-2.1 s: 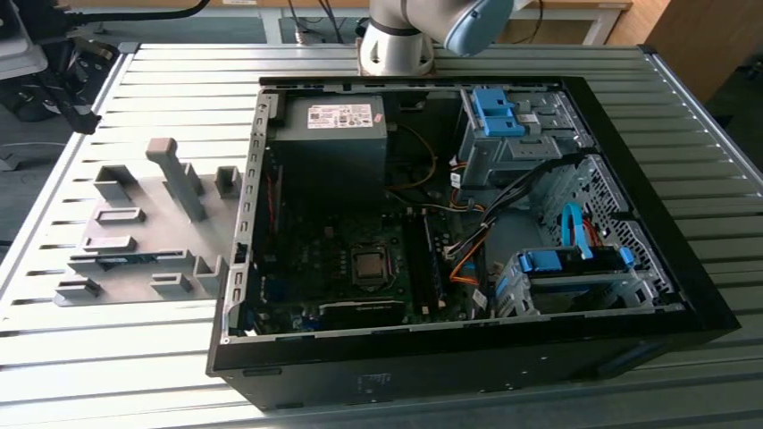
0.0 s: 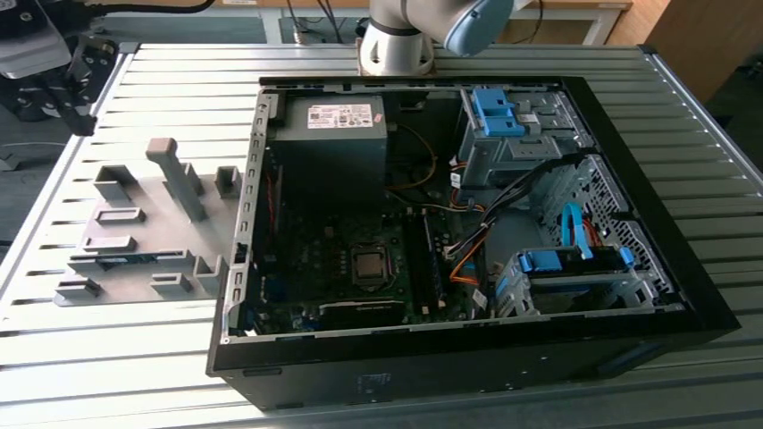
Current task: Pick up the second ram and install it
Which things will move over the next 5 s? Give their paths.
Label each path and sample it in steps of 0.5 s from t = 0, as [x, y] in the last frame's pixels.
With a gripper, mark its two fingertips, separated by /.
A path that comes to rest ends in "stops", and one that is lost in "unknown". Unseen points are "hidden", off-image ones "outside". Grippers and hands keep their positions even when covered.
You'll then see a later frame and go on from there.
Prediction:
gripper: [90, 134]/[90, 134] [89, 135]/[89, 135] [88, 136]/[88, 136] [87, 137]/[87, 137] [86, 137]/[85, 137] [85, 137]/[84, 138] [84, 138]/[83, 138] [82, 138]/[82, 139] [82, 140]/[81, 140] [80, 141]/[79, 141] [73, 143]/[72, 143]

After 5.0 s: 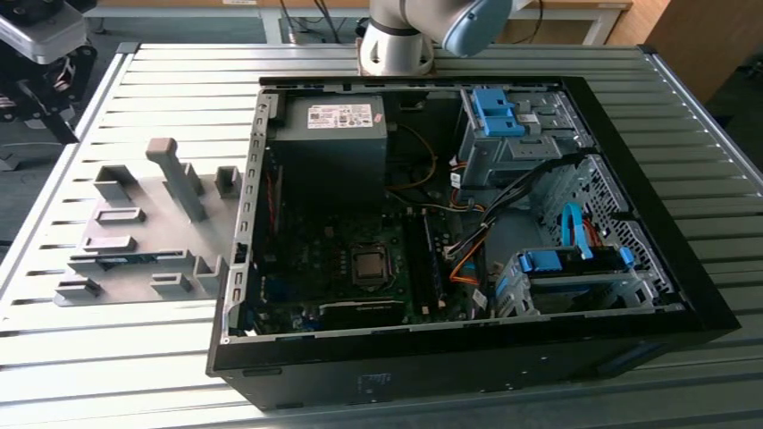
gripper: [73, 143]/[72, 143] [77, 143]/[76, 143] [78, 144]/[77, 145] [77, 144]/[77, 145] [77, 144]/[77, 145] [78, 145]/[77, 145] [78, 147]/[78, 147] [80, 149]/[79, 149] [81, 152]/[81, 152] [83, 155]/[83, 155] [86, 158]/[85, 158]

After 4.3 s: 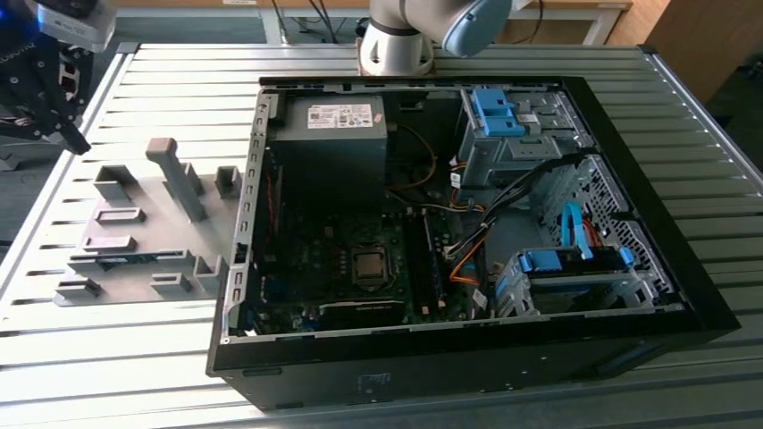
gripper: [83, 153]/[82, 154] [85, 157]/[84, 157] [87, 160]/[86, 160] [85, 161]/[85, 162] [85, 161]/[85, 162] [85, 162]/[85, 163] [86, 164]/[86, 164] [83, 166]/[83, 166] [81, 166]/[80, 167] [80, 169]/[80, 169] [74, 177]/[74, 177]

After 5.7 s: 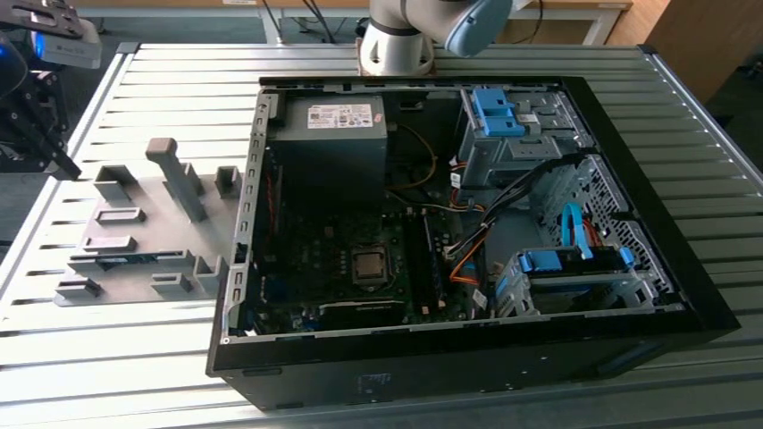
gripper: [72, 180]/[72, 180] [72, 180]/[72, 180] [73, 180]/[72, 181] [74, 179]/[69, 190] [75, 181]/[67, 198] [74, 187]/[65, 203] [75, 193]/[67, 209] stops

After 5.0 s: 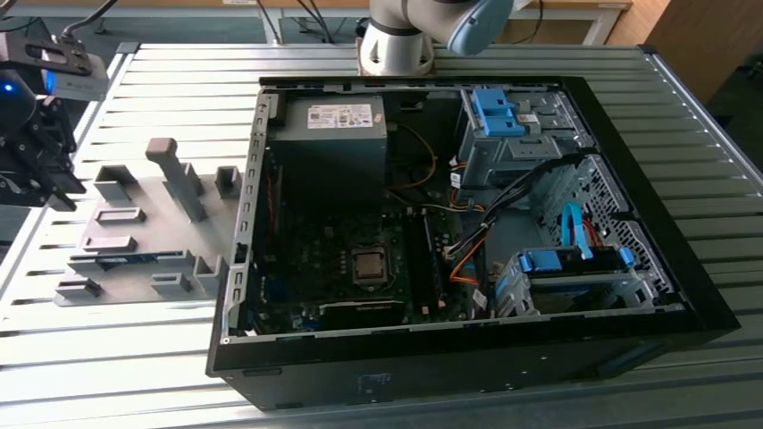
gripper: [79, 196]/[70, 212] [81, 199]/[73, 215] [84, 203]/[76, 219] [86, 207]/[78, 223] [86, 207]/[78, 223] [87, 208]/[79, 224] [89, 213]/[81, 229] [94, 217]/[87, 233] [97, 223]/[90, 238] [101, 227]/[95, 243] [105, 231]/[99, 247]

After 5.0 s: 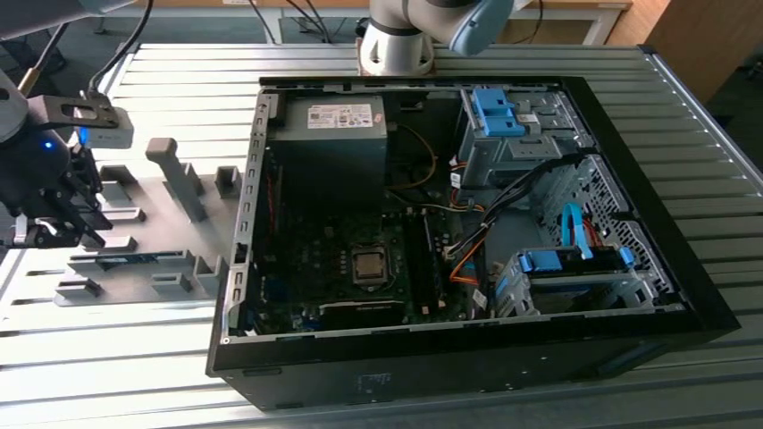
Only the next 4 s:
gripper: [105, 231]/[99, 247] [105, 231]/[99, 247] [107, 235]/[101, 250] [110, 239]/[104, 255] [113, 242]/[107, 257] [115, 244]/[110, 259] [117, 245]/[112, 261] stops

